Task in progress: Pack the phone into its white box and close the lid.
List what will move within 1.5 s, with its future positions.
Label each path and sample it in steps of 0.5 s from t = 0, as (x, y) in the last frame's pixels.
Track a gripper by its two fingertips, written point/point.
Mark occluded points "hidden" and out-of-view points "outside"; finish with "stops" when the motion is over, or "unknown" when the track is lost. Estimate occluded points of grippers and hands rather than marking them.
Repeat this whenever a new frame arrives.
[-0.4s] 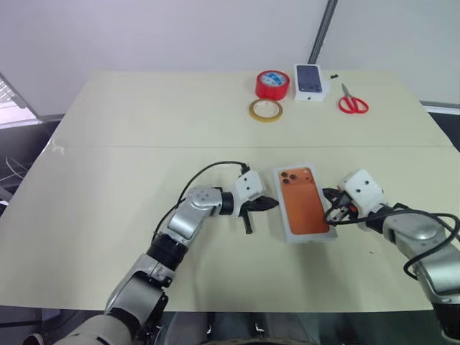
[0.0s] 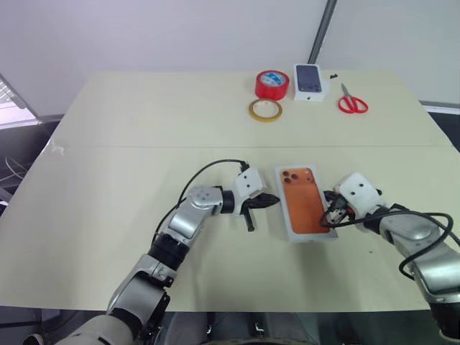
left gripper: (280, 199)/(279, 201) (280, 197)/(278, 199) (264, 180)/(263, 183) (283, 182)/(281, 184)
right gripper: (322, 191)/(323, 194) (321, 195)/(321, 198) (340, 178)/(341, 180) (315, 197)/(316, 199)

